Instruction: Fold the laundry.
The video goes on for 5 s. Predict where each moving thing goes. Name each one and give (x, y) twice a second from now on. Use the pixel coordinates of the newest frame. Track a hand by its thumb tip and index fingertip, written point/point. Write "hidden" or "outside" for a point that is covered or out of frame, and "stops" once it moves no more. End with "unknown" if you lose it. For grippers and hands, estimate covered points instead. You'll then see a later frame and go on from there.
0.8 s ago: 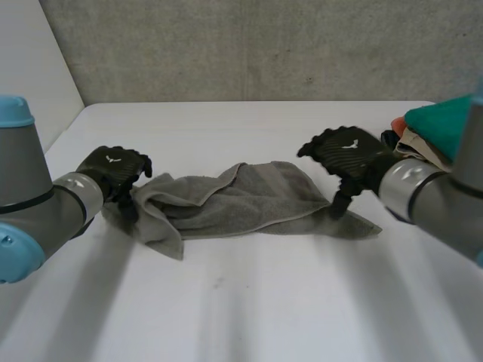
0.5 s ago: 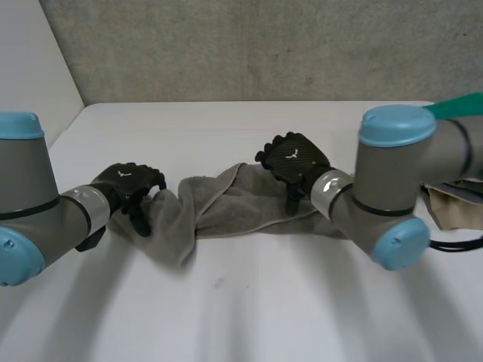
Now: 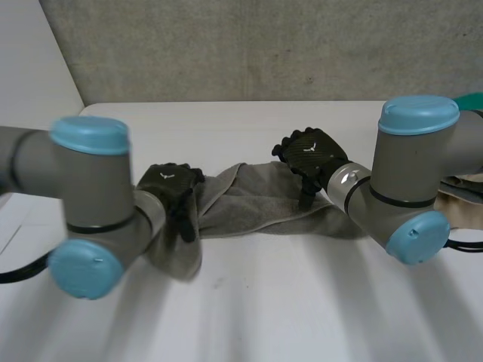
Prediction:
grey towel: (243, 209) (239, 207) (171, 143) (154, 108) (171, 94) (189, 93) (208, 143) (228, 193) (228, 193) (237, 192) (250, 174)
left robot hand: (189, 238)/(202, 183) (165, 212)/(174, 184) (129, 78)/(141, 59) (113, 32)/(125, 13) (110, 44)/(121, 21) (109, 68)/(120, 38) (115, 138)/(133, 94) (122, 208)/(147, 151) (117, 262)/(142, 216) (145, 225)/(159, 202) (163, 230)/(176, 204)
right robot hand: (304, 207)/(273, 154) (278, 194)/(244, 140) (293, 61)/(275, 40) (293, 19)/(282, 7) (284, 39)/(273, 18) (282, 66)/(270, 36) (310, 126)/(291, 86) (338, 186)/(312, 137) (326, 210)/(307, 183) (343, 199)/(332, 189) (341, 142)/(330, 126)

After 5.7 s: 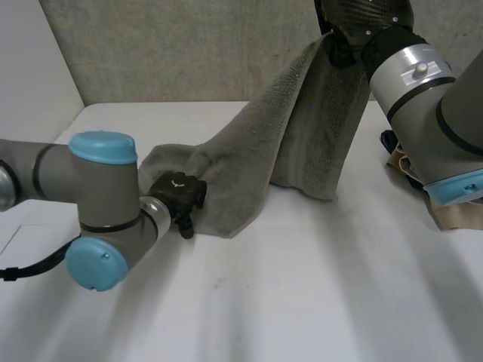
grey towel: (268, 148) (253, 165) (238, 183) (221, 165) (205, 66) (225, 174) (224, 171) (224, 168) (224, 171) (227, 183) (196, 49)
left robot hand: (188, 235)/(200, 207) (154, 221)/(166, 199) (120, 204)/(130, 188) (92, 191)/(102, 179) outside (104, 197)/(113, 185) (103, 199)/(107, 185) (102, 201)/(102, 185) (99, 180)/(101, 163) (95, 124)/(106, 110) (32, 19)/(40, 9)
right robot hand: (339, 62)/(327, 36) (346, 102)/(333, 79) (357, 147)/(343, 128) (364, 149)/(350, 134) (352, 58)/(342, 42) (329, 220)/(313, 197) (338, 213)/(322, 192) (346, 206)/(331, 186) (354, 192)/(340, 174) (362, 167)/(349, 154) (360, 47)/(352, 23)

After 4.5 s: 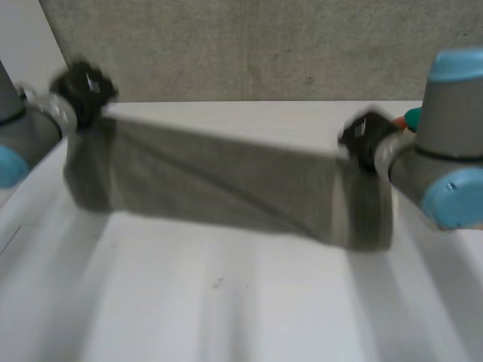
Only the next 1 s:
grey towel: (227, 183) (196, 49) (232, 166)
left robot hand: (95, 124)/(106, 110) (32, 19)/(40, 9) (109, 213)/(119, 193)
right robot hand: (362, 167)/(349, 154) (360, 47)/(352, 23) (361, 216)/(346, 197)

